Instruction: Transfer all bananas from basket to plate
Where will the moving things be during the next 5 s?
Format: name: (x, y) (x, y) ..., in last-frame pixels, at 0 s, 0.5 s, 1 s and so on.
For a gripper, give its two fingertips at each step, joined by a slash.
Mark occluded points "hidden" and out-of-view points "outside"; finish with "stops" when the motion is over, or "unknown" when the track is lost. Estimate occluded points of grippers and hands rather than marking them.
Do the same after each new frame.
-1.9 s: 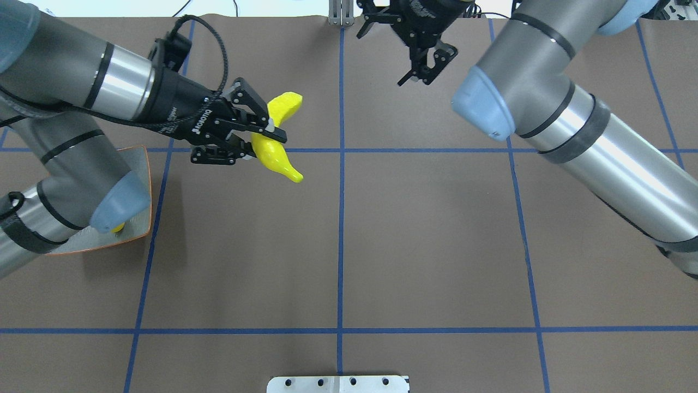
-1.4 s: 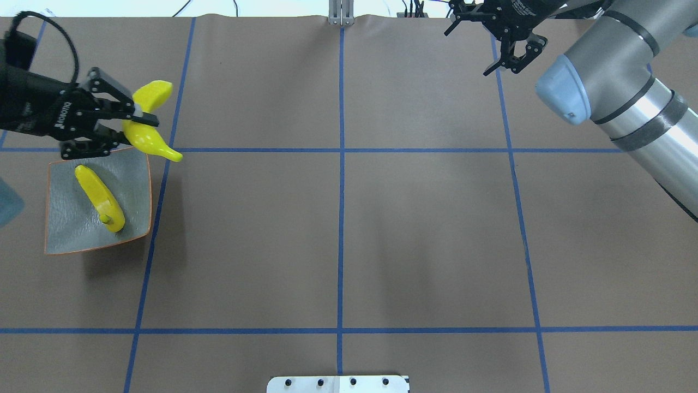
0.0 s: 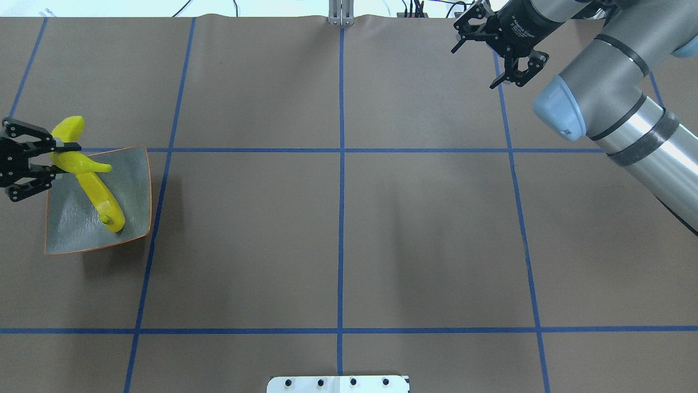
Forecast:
yellow banana: (73, 152) (57, 179) (57, 188) (70, 199) (83, 206) stops
robot's left gripper: (78, 166)/(79, 148) (63, 194)/(65, 176) (62, 204)/(64, 186) (63, 208)/(65, 191) (55, 221)/(60, 180) (66, 213)/(71, 172) (78, 183)/(85, 142) (81, 143)/(96, 105) (90, 134)/(106, 96) (95, 130)/(111, 93) (95, 131)/(111, 93)
robot's right gripper: (456, 53)/(491, 84) (458, 56)/(493, 87) (462, 60)/(497, 91) (464, 62)/(499, 92) (464, 62)/(499, 93) (473, 60)/(509, 90) (534, 67)/(573, 90) (639, 101)/(682, 109) outside outside outside

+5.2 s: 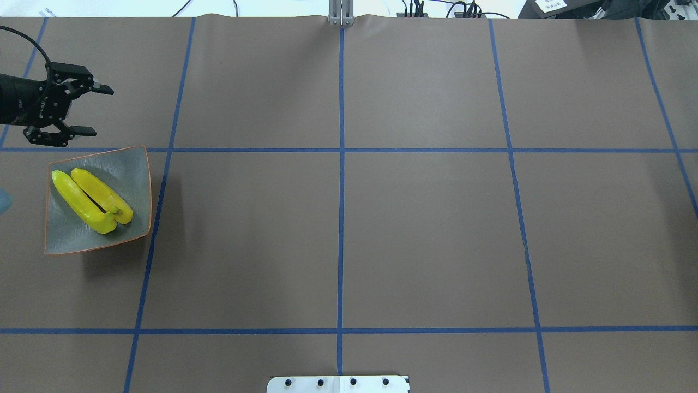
robot's left gripper: (95, 131)/(111, 93) (96, 130)/(112, 93) (96, 130)/(112, 93) (95, 130)/(112, 94) (95, 130)/(112, 94) (95, 130)/(112, 94) (95, 131)/(112, 94) (95, 131)/(112, 94) (97, 130)/(114, 94) (101, 129)/(122, 98) (121, 121)/(141, 90)
robot's right gripper: outside outside outside outside outside outside outside outside outside (688, 100)/outside (541, 111)/(553, 105)

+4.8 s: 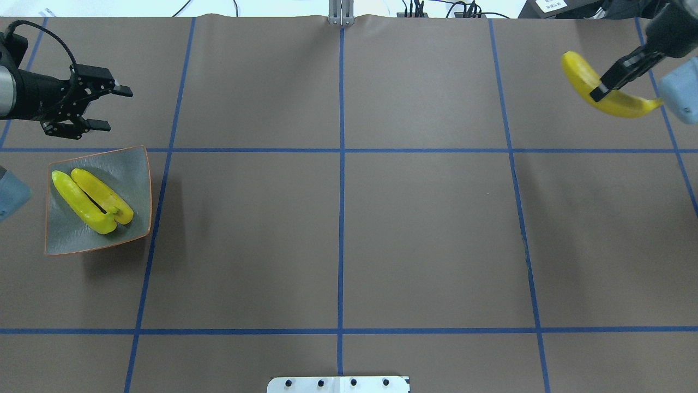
yellow banana: (603, 92) (498, 121) (424, 143) (379, 154) (354, 160) (338, 167) (325, 171) stops
robot's left gripper: (111, 125)/(131, 94) (150, 114)/(169, 82) (190, 116)/(208, 78) (207, 132)/(226, 97) (236, 141)/(258, 106) (268, 153)/(293, 119) (285, 161)/(311, 128) (290, 162)/(316, 129) (294, 165)/(320, 134) (301, 165)/(325, 137) (305, 167)/(325, 143)
robot's right gripper: (591, 100)/(603, 94) (481, 130)/(493, 124) (407, 156)/(422, 148) (364, 164)/(381, 154) (338, 170)/(356, 159) (322, 179)/(341, 167) (309, 182)/(328, 170) stops

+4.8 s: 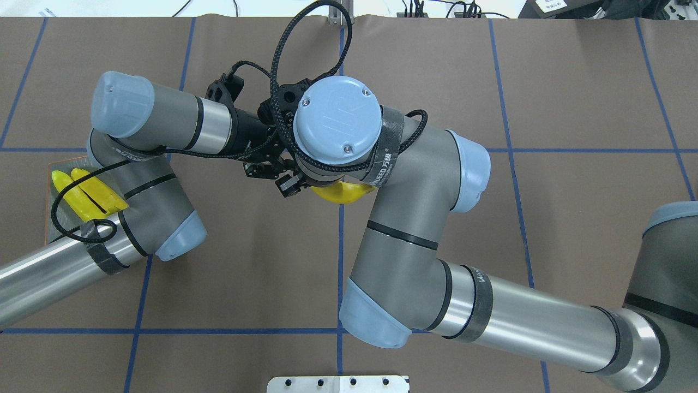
yellow banana: (324, 171) (324, 171) (324, 173) (323, 174) (310, 179) (277, 176) (209, 164) (151, 161) (126, 160) (120, 164) (112, 170)
robot's left gripper: (304, 167)/(325, 142) (306, 167)/(324, 146) (307, 167)/(321, 151) (306, 168)/(320, 152) (300, 169)/(313, 154) (262, 168)/(276, 154) (187, 148)/(200, 133) (135, 148)/(149, 135) (110, 149)/(124, 137) (105, 155)/(119, 142) (100, 159)/(113, 147)
robot's right gripper: (307, 182)/(326, 170) (307, 182)/(326, 170) (306, 182)/(325, 171) (290, 186)/(334, 163) (292, 181)/(338, 158) (338, 137)/(385, 122) (407, 111)/(451, 99) (420, 110)/(463, 98) stops

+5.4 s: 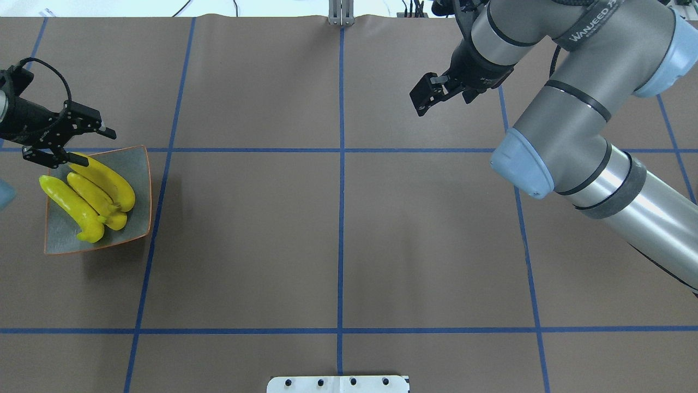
robot's left gripper: (92, 161)/(115, 140) (90, 161)/(116, 136) (100, 143)/(126, 117) (108, 134)/(134, 107) (114, 128)/(140, 101) (117, 127)/(143, 100) (120, 127)/(146, 100) (124, 132)/(150, 105) stops
robot's right gripper: (420, 112)/(463, 100) (428, 111)/(471, 99) (524, 104)/(564, 88) (686, 103)/outside outside outside outside outside outside outside outside

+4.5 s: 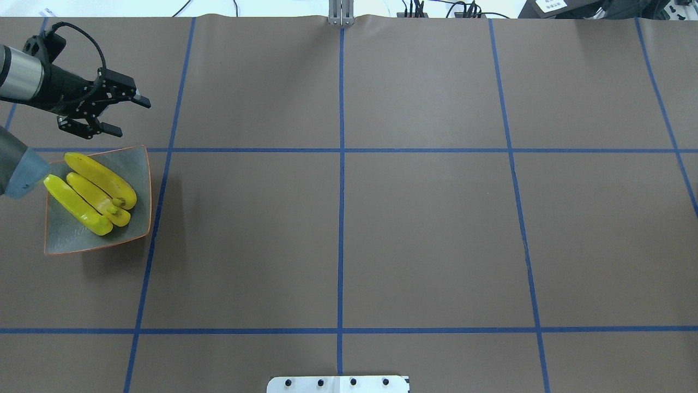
yellow banana: hidden hidden hidden hidden hidden hidden hidden hidden hidden (530, 66) (441, 95)
robot's left gripper: (123, 133)/(149, 107) (124, 133)/(150, 107) (123, 134)/(149, 108) (122, 135)/(148, 109) (121, 136)/(147, 110) (120, 139)/(146, 113) (122, 141)/(148, 115) (123, 142)/(149, 117) (124, 142)/(151, 117) (148, 126)/(173, 96) (180, 103)/(202, 66)
robot's right gripper: outside outside outside outside outside outside outside outside (673, 41)/(695, 42) (520, 71)/(540, 74) (446, 98)/(464, 105)

